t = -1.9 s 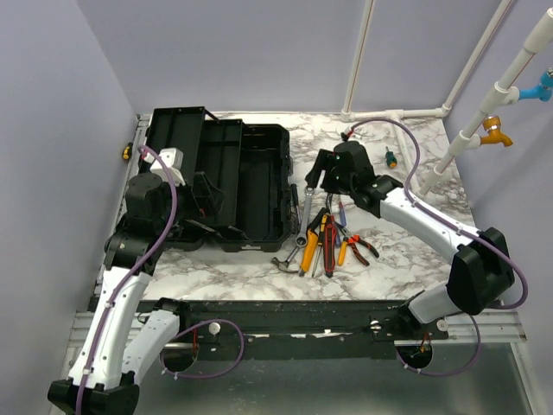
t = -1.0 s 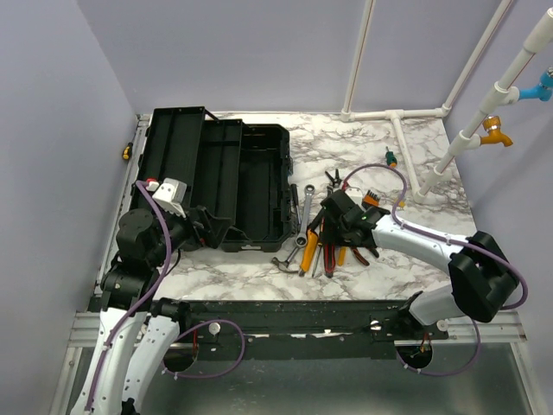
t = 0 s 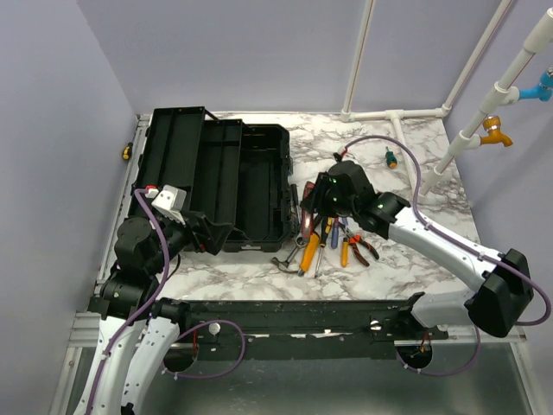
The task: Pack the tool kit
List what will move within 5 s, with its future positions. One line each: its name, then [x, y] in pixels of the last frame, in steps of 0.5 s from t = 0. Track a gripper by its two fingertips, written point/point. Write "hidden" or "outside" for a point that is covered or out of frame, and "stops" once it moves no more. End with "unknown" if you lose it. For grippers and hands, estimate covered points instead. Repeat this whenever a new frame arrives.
red utility knife: [308, 211] [249, 180] [234, 173] [250, 181] [253, 193] [247, 199] [242, 205] stops
yellow utility knife: [308, 253] [308, 253] [308, 253] [308, 253] [308, 253] [308, 253] [308, 253] [308, 253] [311, 249] [310, 225] [280, 196]
robot's left gripper: [207, 214]/[233, 224] [191, 211]/[220, 217] [176, 213]/[208, 213] [177, 213]/[208, 214] [177, 213]/[208, 214] [177, 213]/[208, 214] [180, 213]/[211, 215] [183, 213]/[214, 215] [190, 212]/[219, 216] stops
robot's right gripper: [303, 203]/[313, 205] [243, 172]/[252, 174] [215, 164]/[223, 166] [262, 165]/[271, 167] [240, 184]/[258, 191] [278, 171]/[298, 177] [308, 214]/[329, 218] [298, 253]/[314, 258] [311, 251]/[313, 252] [322, 231]/[324, 232] [283, 200]/[284, 200]

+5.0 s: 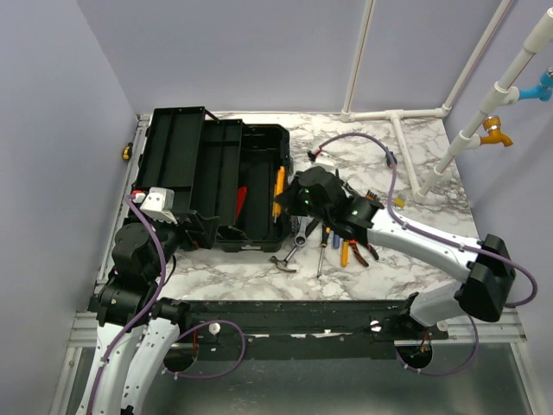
yellow utility knife: [278, 194] [259, 208] [260, 205] [260, 205] [260, 205] [260, 205] hidden hidden hidden hidden [260, 205]
black and yellow screwdriver: [324, 247] [324, 247] [324, 247] [324, 247] [322, 247] [318, 244] [313, 238] [313, 242] [315, 242] [297, 223] [267, 195]
robot's left gripper: [190, 212]/[220, 217] [190, 212]/[220, 217] [192, 213]/[221, 217] [209, 215]/[235, 222] [227, 222]/[249, 230] [261, 235]/[281, 244] [288, 222]/[308, 231] [304, 198]/[322, 202] [314, 205]/[326, 207] [315, 212]/[320, 213] [261, 163]/[267, 164]
robot's right gripper: [280, 198]/[281, 198] [270, 186]/[296, 191] [313, 219]/[334, 224] [319, 226]/[337, 231] [323, 231]/[327, 232] [322, 221]/[324, 221] [312, 219]/[314, 219] [309, 228]/[311, 227] [310, 227]/[312, 226] [309, 225]/[311, 223] [309, 228]/[321, 220]

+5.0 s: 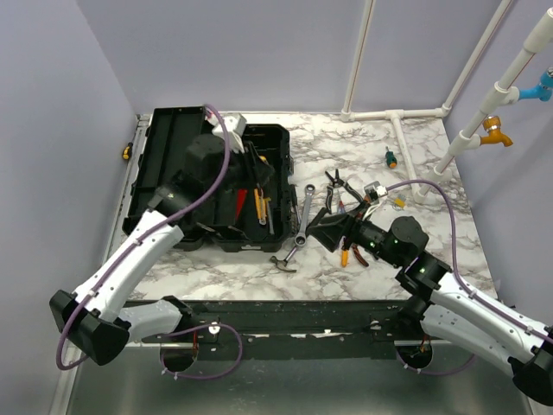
black and yellow screwdriver: [267, 195] hidden hidden [185, 152] hidden hidden [172, 150] stops
large blue and red screwdriver: [336, 222] [336, 222] [336, 222] [336, 222] [336, 222] [336, 222] hidden [336, 222] [330, 206] [315, 207] [313, 203]
robot's left gripper: [265, 168]/[272, 169] [190, 111]/[199, 113] [181, 97]/[189, 99] [185, 118]/[198, 121] [181, 124]/[213, 125] [218, 162]/[243, 158] [232, 184]/[254, 184] [232, 186]/[254, 187] [275, 200]/[293, 202] [315, 204]/[327, 206] [323, 202]/[325, 202]
robot's right gripper: [309, 228]/[321, 219] [309, 229]/[322, 220] [309, 227]/[322, 218] [313, 225]/[325, 217] [328, 211]/[348, 215] [334, 231]/[352, 234] [334, 237]/[344, 238] [337, 233]/[338, 234] [329, 219]/[331, 219] [318, 222]/[319, 221] [312, 224]/[322, 216]

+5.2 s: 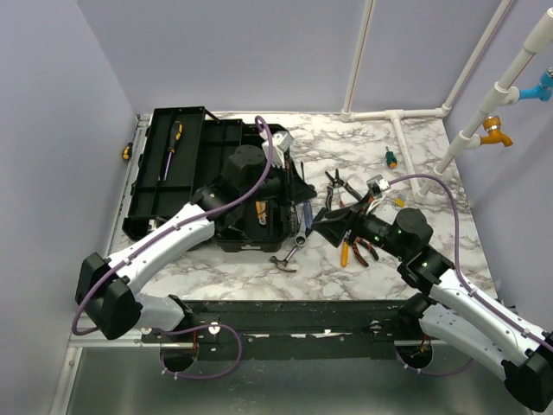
large blue and red screwdriver: [306, 197] hidden hidden hidden hidden [183, 147] stops
orange-handled screwdriver: [345, 246] [345, 246] [345, 246] [345, 246] [342, 243] [334, 233] [325, 219] [320, 211] [304, 191] hidden hidden
robot's left gripper: [312, 190]/[314, 191] [219, 141]/[222, 141] [185, 132]/[188, 132] [173, 137]/[195, 142] [193, 135]/[223, 135] [274, 192]/[291, 195] [319, 215]/[330, 216] [333, 216]/[334, 216] [281, 172]/[283, 172] [216, 174]/[218, 175] [201, 173]/[220, 177]
robot's right gripper: [314, 223]/[326, 213] [324, 217]/[339, 208] [333, 219]/[350, 217] [338, 241]/[359, 246] [338, 250]/[350, 253] [333, 240]/[333, 240] [323, 228]/[323, 228] [317, 231]/[331, 224] [326, 224]/[343, 218] [326, 226]/[343, 222] [333, 223]/[356, 226]

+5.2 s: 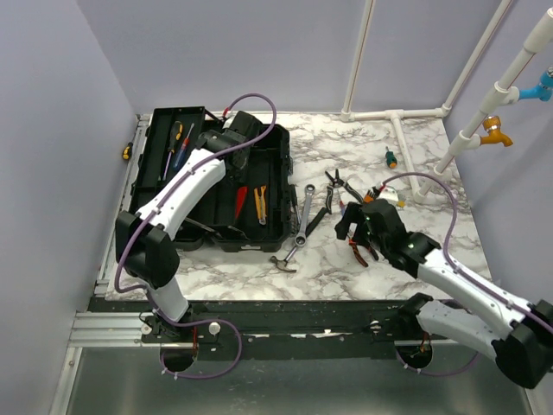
small blue and red screwdriver: [341, 207] [341, 207] [341, 207] [341, 206] [328, 204] [319, 212] [316, 210] [258, 176] [221, 178] hidden hidden
robot's left gripper: [204, 172]/[228, 176] [241, 183]/[271, 190] [266, 217]/[286, 227] [271, 218]/[287, 232] [282, 216]/[298, 222] [310, 211]/[319, 213] [324, 212]/[324, 212] [264, 173]/[265, 173] [216, 178]/[218, 178] [198, 178]/[200, 178] [197, 173]/[222, 179]
robot's right gripper: [338, 226]/[364, 231] [337, 222]/[361, 228] [327, 202]/[347, 206] [343, 212]/[343, 212] [329, 211]/[330, 211] [320, 222]/[320, 222] [317, 225]/[322, 220] [324, 216]/[338, 207] [324, 219]/[340, 212] [331, 215]/[348, 212] [353, 202]/[380, 212]

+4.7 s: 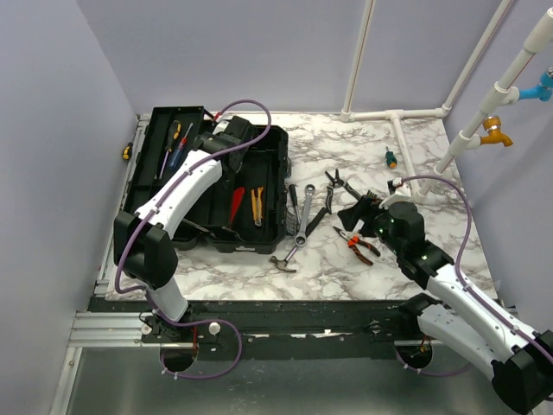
stubby green screwdriver: [391, 157] [391, 157] hidden hidden hidden [381, 165] [328, 163] [292, 183] [260, 200] [250, 207] [248, 210]
robot's left gripper: [194, 177]/[201, 178] [216, 174]/[248, 182] [244, 204]/[272, 213] [264, 207]/[287, 221] [264, 206]/[287, 220] [264, 206]/[288, 219] [276, 206]/[297, 218] [291, 198]/[310, 207] [230, 194]/[255, 201] [229, 207]/[255, 212] [227, 211]/[253, 216]
robot's right gripper: [341, 211]/[362, 214] [358, 189]/[385, 202] [373, 150]/[398, 157] [375, 165]/[398, 166] [382, 156]/[401, 158] [380, 165]/[382, 165] [324, 164]/[327, 165] [297, 176]/[298, 176] [255, 177]/[266, 179] [287, 176]/[306, 179] [329, 209]/[353, 213]

